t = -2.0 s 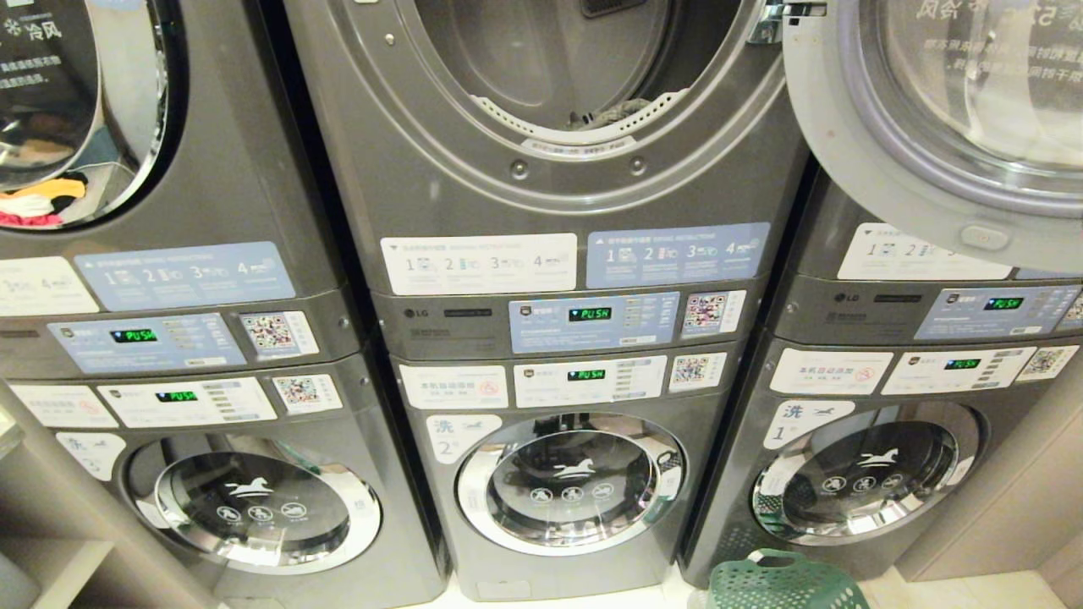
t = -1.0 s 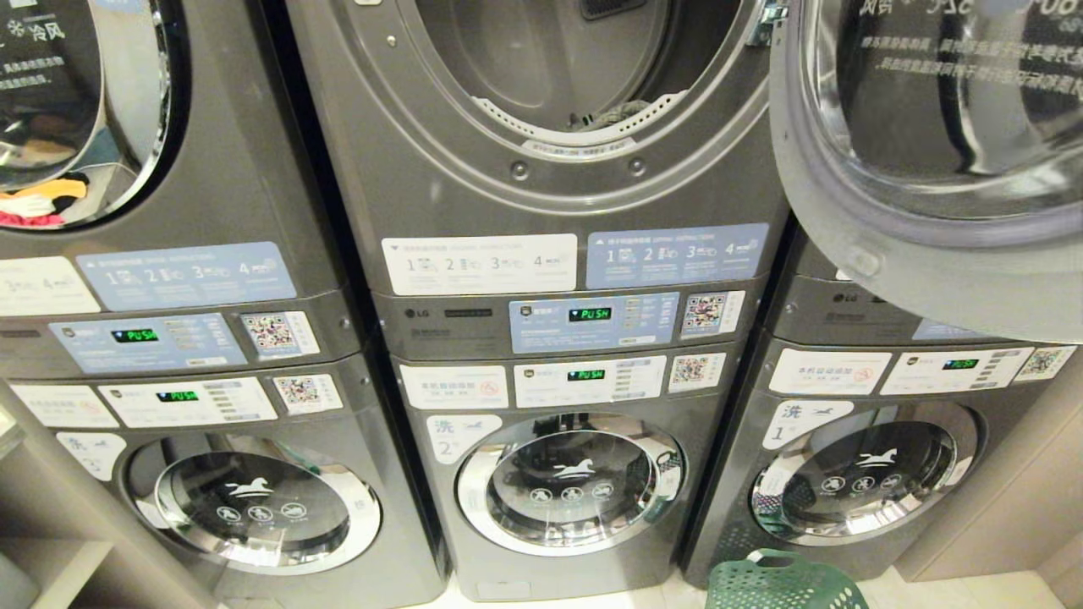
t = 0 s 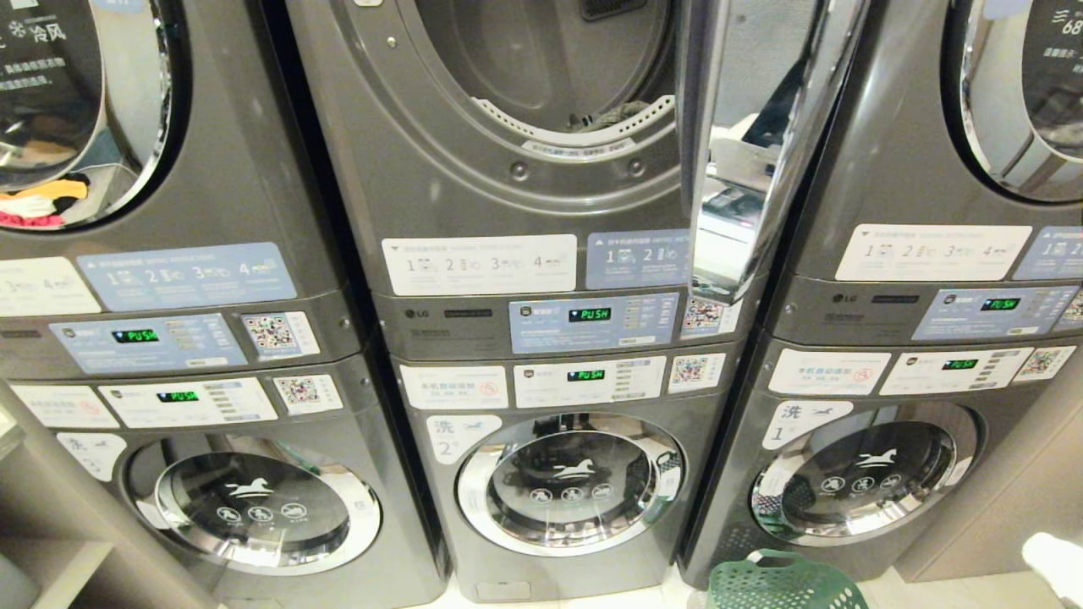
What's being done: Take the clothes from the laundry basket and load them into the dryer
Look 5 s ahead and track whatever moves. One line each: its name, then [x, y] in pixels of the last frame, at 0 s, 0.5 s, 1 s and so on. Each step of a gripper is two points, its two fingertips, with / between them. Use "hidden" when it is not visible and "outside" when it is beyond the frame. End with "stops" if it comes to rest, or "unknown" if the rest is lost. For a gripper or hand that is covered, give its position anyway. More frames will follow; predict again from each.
round glass dryer door: [765, 110] [750, 110] [749, 110] [752, 110] [737, 109] [677, 103] [580, 85] [564, 75] stops
robot's right gripper: [1055, 533]/[1054, 531] [960, 285]/[961, 284] [839, 15]/[840, 17] outside outside outside outside outside [867, 258]/[868, 258] outside outside

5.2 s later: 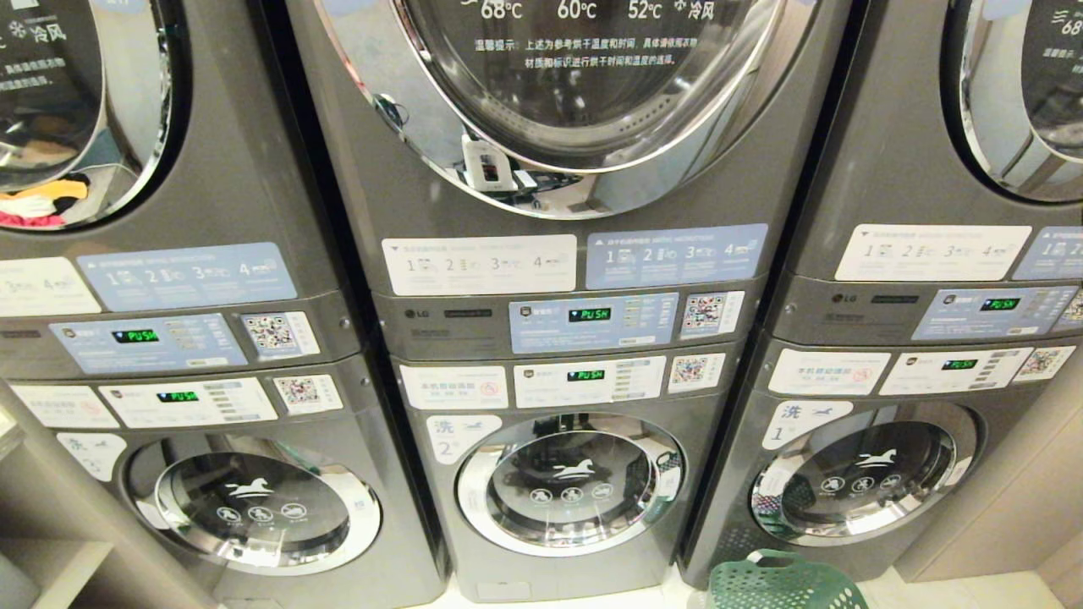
round glass dryer door: [563, 71] [563, 71] [563, 78] [558, 89] [551, 105] [550, 107] [550, 107] [550, 107] [550, 107] [552, 105] [565, 96]
robot's left gripper: outside outside outside outside outside outside outside [22, 20]/[23, 22] outside outside outside

